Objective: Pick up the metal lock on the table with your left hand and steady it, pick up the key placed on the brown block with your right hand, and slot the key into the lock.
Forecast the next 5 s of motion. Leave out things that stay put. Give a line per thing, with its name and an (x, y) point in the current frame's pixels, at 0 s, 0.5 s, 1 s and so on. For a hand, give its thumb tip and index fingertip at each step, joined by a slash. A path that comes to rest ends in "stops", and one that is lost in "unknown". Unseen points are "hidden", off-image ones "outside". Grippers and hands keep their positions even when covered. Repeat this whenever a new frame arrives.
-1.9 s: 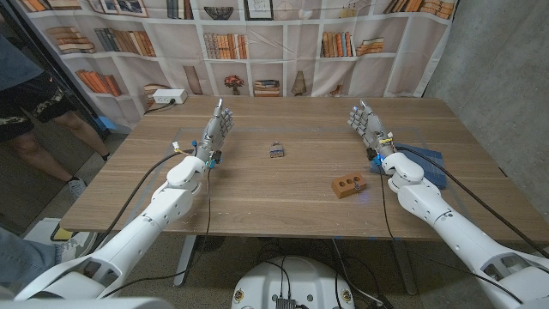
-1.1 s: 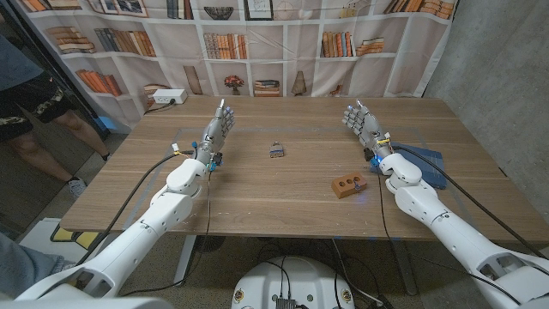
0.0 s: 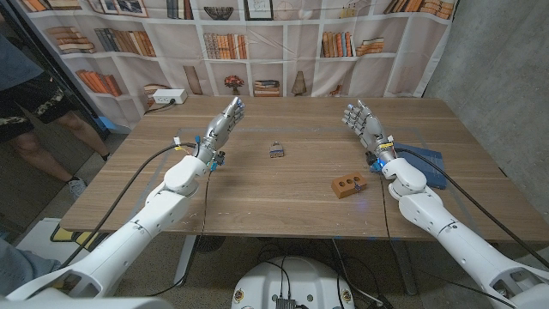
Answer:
right robot hand: (359, 100)/(349, 106) (364, 102)/(354, 106) (367, 106)/(358, 109) (368, 111)/(357, 113) (368, 117)/(358, 118) (370, 123)/(364, 124) (373, 129)/(370, 131) (378, 136)/(374, 140) (380, 142)/(377, 147) (375, 161)/(375, 157) (369, 184)/(372, 167)

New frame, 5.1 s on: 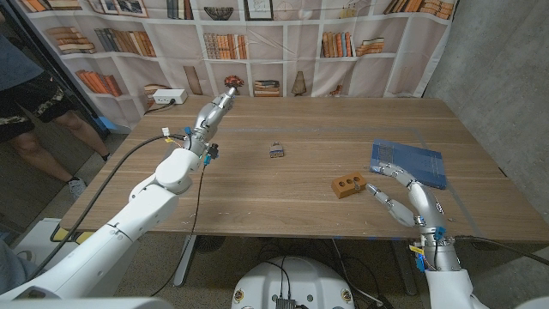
left robot hand: (234, 88)/(233, 94) (230, 86)/(231, 92) (229, 84)/(230, 91) (227, 83)/(229, 90) (227, 84)/(229, 90) (225, 85)/(226, 91) (223, 86)/(224, 92) (221, 85)/(223, 91) (219, 83)/(221, 89) stops
right robot hand: (367, 185)/(371, 168) (368, 191)/(369, 176) (365, 200)/(365, 184) (362, 202)/(359, 187) (365, 202)/(360, 188) (364, 201)/(360, 188) (362, 199)/(358, 186) (360, 197)/(356, 184) stops
human hand on the left: outside outside outside outside outside (60, 105)/(71, 110) (89, 138)/(98, 142) (89, 137)/(94, 142) (85, 134)/(90, 140) (45, 111)/(55, 117) (46, 92)/(56, 96)
human hand on the right: outside outside outside outside outside (71, 91)/(80, 97) (74, 101)/(83, 106) (74, 101)/(83, 106) (69, 95)/(77, 101) (64, 82)/(73, 88) outside

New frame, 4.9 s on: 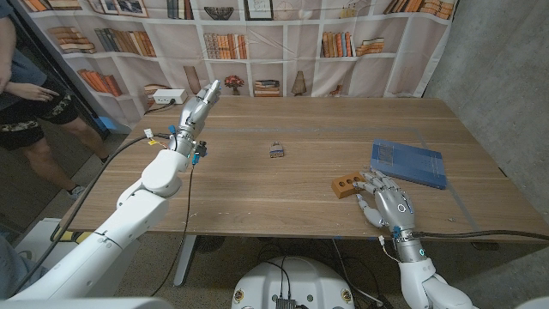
small key: (358, 186) (358, 186) (357, 186) (356, 186) (356, 186) (355, 185) (355, 183) (355, 178) (355, 172) (354, 168) (353, 164)
left robot hand: (218, 81)/(220, 87) (218, 81)/(220, 87) (218, 81)/(220, 87) (217, 81)/(219, 87) (216, 82)/(218, 88) (216, 84)/(218, 90) (215, 86)/(217, 92) (215, 86)/(217, 92) (215, 87)/(216, 93) (223, 91)/(222, 91) (238, 99)/(232, 88)
right robot hand: (358, 195)/(353, 184) (357, 193)/(353, 183) (356, 192)/(354, 183) (356, 191)/(354, 183) (356, 190)/(355, 183) (355, 188)/(355, 183) (355, 186)/(356, 182) (356, 180)/(356, 176) (357, 175)/(356, 170) (356, 170)/(355, 165) (354, 166)/(353, 161)
human hand on the left: (48, 90)/(58, 94) (39, 97)/(45, 102) (27, 100)/(32, 105) (22, 100)/(26, 106) (21, 100)/(26, 106) (21, 100)/(26, 106) (21, 101)/(26, 106) (22, 102)/(27, 107) (23, 103)/(29, 108) (27, 103)/(34, 109) (34, 101)/(43, 111)

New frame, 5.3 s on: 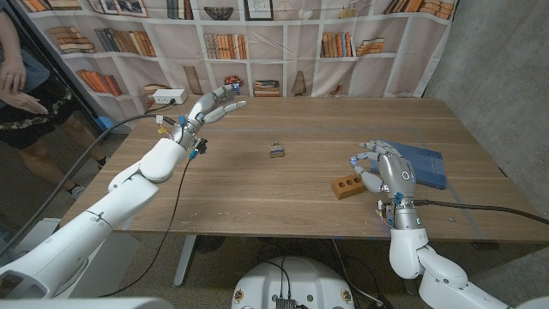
small key: (352, 161) (352, 159) (352, 159) (351, 158) (353, 156) (358, 152) (359, 151) (358, 151) (357, 153) (356, 155) (356, 157)
left robot hand: (246, 103)/(238, 86) (252, 108)/(244, 89) (254, 112)/(247, 92) (253, 113)/(248, 92) (257, 115)/(252, 93) (260, 117)/(257, 93) (259, 120)/(262, 93) (257, 124)/(266, 95) (254, 127)/(271, 103) (251, 131)/(276, 112) (250, 135)/(279, 119)
right robot hand: (353, 164)/(352, 159) (353, 161)/(352, 156) (353, 161)/(352, 156) (353, 161)/(351, 156) (355, 158)/(353, 153) (359, 155)/(358, 150) (360, 154)/(359, 149) (360, 154)/(358, 149) (359, 156)/(357, 150) (357, 157)/(356, 152) (357, 160)/(356, 155)
human hand on the left: (38, 100)/(48, 112) (3, 100)/(5, 105) outside outside outside outside outside outside outside outside (3, 57)/(9, 61)
human hand on the right: (2, 82)/(7, 92) (35, 62)/(45, 72) outside (3, 44)/(10, 51) (3, 44)/(10, 51) (3, 43)/(10, 51) (4, 40)/(13, 50) (6, 36)/(17, 48) (10, 35)/(20, 46) (15, 34)/(24, 44) (22, 32)/(31, 40)

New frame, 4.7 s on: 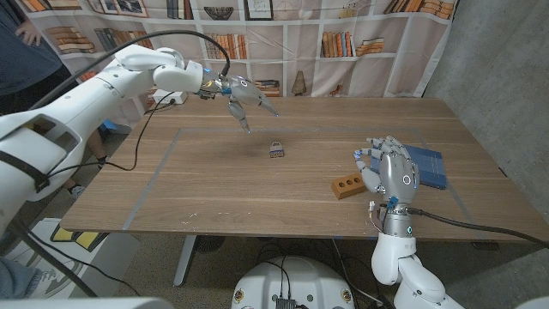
small key: (356, 155) (356, 159) (358, 160) (359, 160) (361, 161) (363, 162) (365, 163) (364, 164) (362, 166) stops
left robot hand: (250, 133)/(278, 115) (250, 136)/(280, 122) (252, 134)/(286, 126) (254, 135)/(287, 130) (257, 137)/(289, 133) (259, 138)/(290, 135) (262, 142)/(293, 139) (264, 146)/(293, 143) (263, 150)/(292, 148) stops
right robot hand: (357, 158)/(356, 153) (358, 161)/(356, 156) (359, 162)/(358, 157) (361, 163)/(359, 158) (363, 164)/(361, 159) (365, 164)/(363, 159) (365, 166)/(365, 160) (365, 167)/(364, 161) (364, 168)/(362, 163) stops
human hand on the right: (16, 33)/(25, 43) (27, 31)/(35, 39) (23, 33)/(32, 41) (8, 38)/(16, 48) (2, 41)/(12, 51) stops

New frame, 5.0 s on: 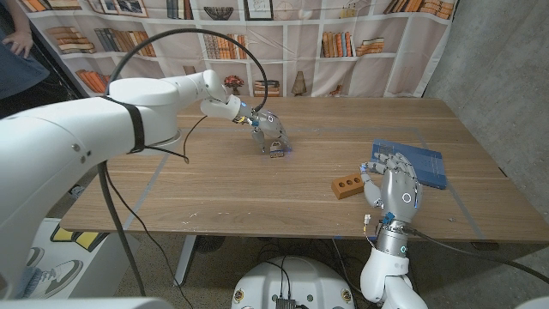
metal padlock: (276, 150) (276, 150) (277, 150) (278, 150) (279, 150) (280, 149) (280, 149) (280, 149) (285, 146) (291, 140) (299, 135)
small key: (362, 168) (360, 167) (360, 167) (360, 167) (360, 166) (359, 165) (358, 164) (358, 163) (359, 161) (359, 158) (359, 150)
left robot hand: (263, 153)/(289, 149) (265, 154)/(289, 149) (267, 154)/(289, 150) (269, 154)/(289, 151) (271, 155)/(289, 152) (274, 155)/(289, 153) (274, 155)/(290, 152) (274, 155)/(290, 152) (278, 152)/(294, 147) (285, 145)/(301, 140) (293, 141)/(310, 132)
right robot hand: (363, 171)/(362, 166) (361, 170)/(360, 165) (361, 170)/(360, 164) (361, 169)/(360, 164) (361, 168)/(360, 163) (360, 167)/(359, 162) (360, 166)/(358, 161) (359, 166)/(359, 160) (360, 164)/(359, 159) (360, 160)/(359, 155) (361, 153)/(359, 148)

